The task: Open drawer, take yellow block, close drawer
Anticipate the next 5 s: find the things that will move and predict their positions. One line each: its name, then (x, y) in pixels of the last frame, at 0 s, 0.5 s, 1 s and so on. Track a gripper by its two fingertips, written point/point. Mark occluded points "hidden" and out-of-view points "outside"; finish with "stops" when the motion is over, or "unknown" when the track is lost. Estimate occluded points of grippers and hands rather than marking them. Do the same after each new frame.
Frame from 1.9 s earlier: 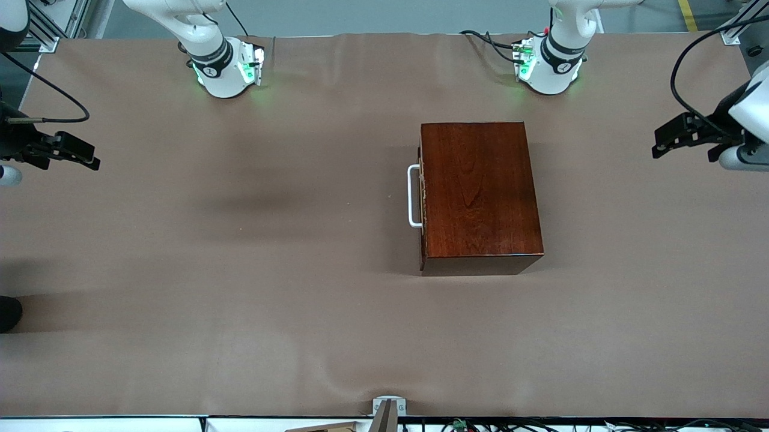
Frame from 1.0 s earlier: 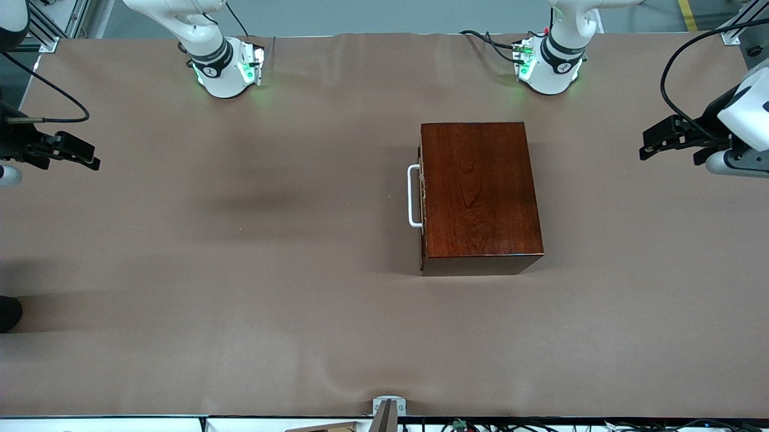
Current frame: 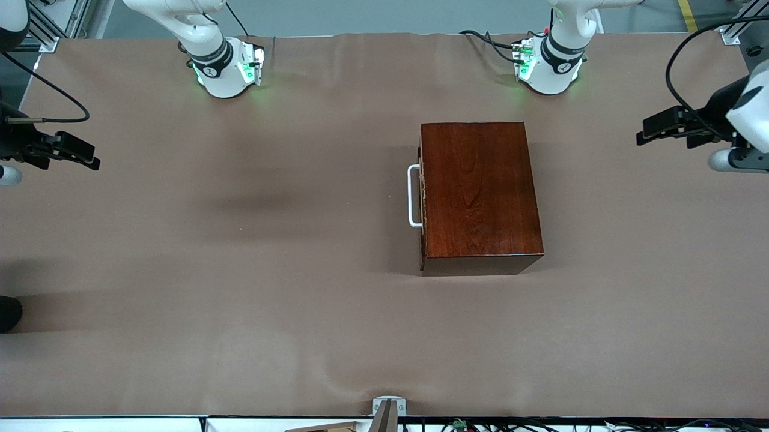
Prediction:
wooden drawer with white handle: (464, 196) (464, 196) (464, 196) (464, 196) (464, 196) (464, 196) (464, 196) (453, 197) (443, 197) (440, 197) (416, 197)
yellow block: hidden hidden hidden hidden hidden hidden hidden hidden (431, 228) (430, 228) (405, 228)
robot's left gripper: (638, 141)/(685, 144) (501, 177)/(547, 179) (400, 192)/(440, 188) (380, 199)/(416, 192) (381, 204)/(415, 196) (381, 204)/(414, 196) (378, 200)/(410, 193) (367, 199)/(400, 194) (352, 199)/(385, 196) (350, 199)/(383, 196) (324, 192)/(358, 193)

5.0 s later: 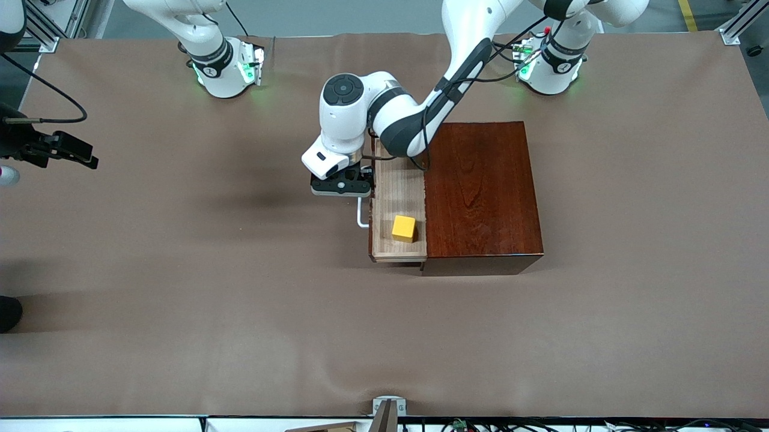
robot's left gripper: (323, 191)/(358, 193) (305, 182)/(340, 185) (310, 209)/(347, 204) (416, 263)/(450, 241) (564, 283)/(595, 257) (642, 255)/(680, 235) (674, 241)/(715, 225) (674, 239)/(715, 223) (670, 218)/(717, 210) (652, 174)/(700, 172) (652, 173)/(703, 174)
robot's right gripper: (48, 163)/(95, 164) (49, 163)/(95, 164) (49, 163)/(95, 164) (102, 159)/(142, 167) (253, 135)/(284, 159) (334, 162)/(347, 198) (385, 192)/(381, 228) (398, 202)/(391, 236) (403, 208)/(397, 241) (406, 214)/(401, 240) (403, 214)/(399, 234)

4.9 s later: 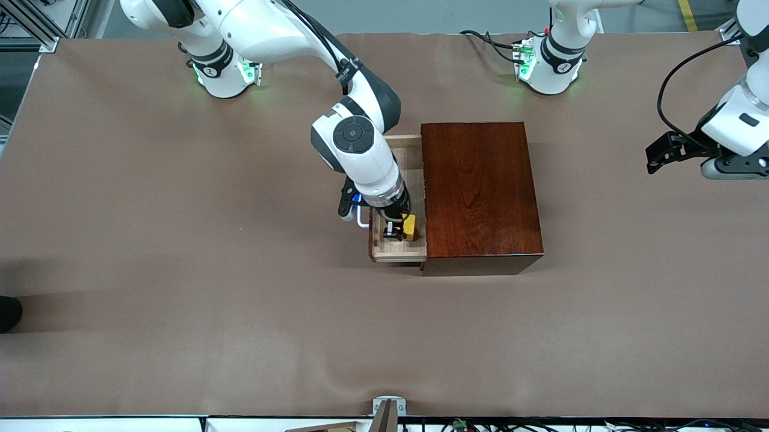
yellow block: (405, 226) (360, 201) (280, 185) (148, 198) (58, 216) (62, 245) (75, 255) (88, 259) (95, 253) stops
robot's right gripper: (406, 217)/(402, 236) (377, 196)/(375, 219) (273, 180)/(286, 200) (133, 191)/(153, 200) (43, 214)/(65, 217) (50, 244)/(70, 243) (76, 246)/(94, 246) (72, 267)/(91, 266) (82, 251)/(100, 251) (88, 250)/(106, 251) (81, 254)/(107, 255)

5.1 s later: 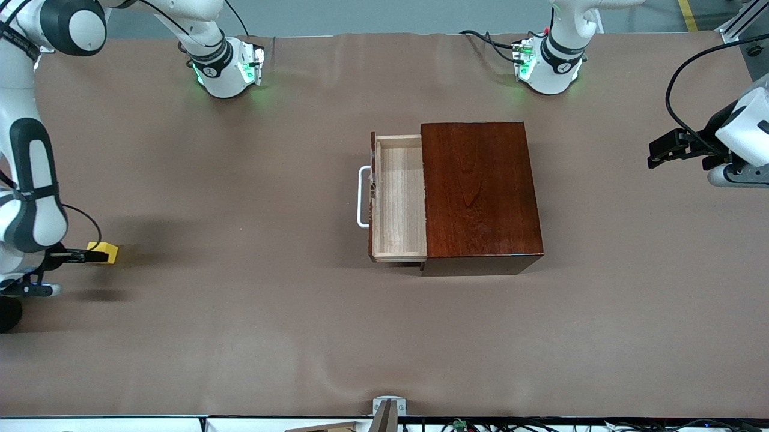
wooden drawer with white handle: (415, 197) (415, 197) (415, 197) (415, 197) (415, 197) (415, 197) (415, 197) (416, 197) (422, 197) (428, 197) (447, 197)
robot's left gripper: (651, 164)/(702, 166) (652, 164)/(702, 166) (625, 167)/(674, 167) (538, 178)/(580, 166) (463, 182)/(501, 164) (404, 191)/(430, 164) (351, 199)/(362, 167) (348, 210)/(351, 178) (362, 207)/(363, 175) (374, 206)/(375, 174) (399, 207)/(398, 174)
robot's right gripper: (74, 255)/(104, 256) (27, 237)/(63, 237) (27, 188)/(69, 194) (54, 169)/(100, 172) (58, 168)/(104, 169) (51, 170)/(99, 170) (40, 172)/(90, 170) stops

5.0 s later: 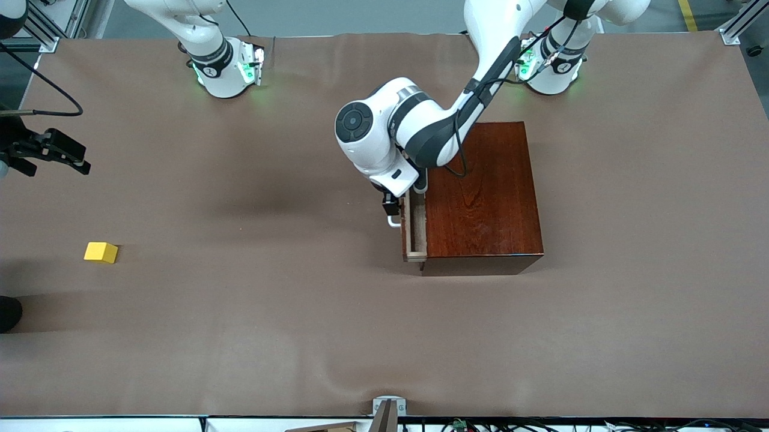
wooden drawer with white handle: (446, 197) (458, 196) stops
robot's left gripper: (397, 207)/(396, 174) (418, 205)/(416, 173) (419, 203)/(417, 171) (423, 196)/(425, 161) (473, 222)/(474, 184) (558, 234)/(565, 192) (592, 203)/(618, 170) (614, 183)/(654, 168) (624, 174)/(668, 170) (648, 171)/(697, 170) (657, 161)/(707, 160)

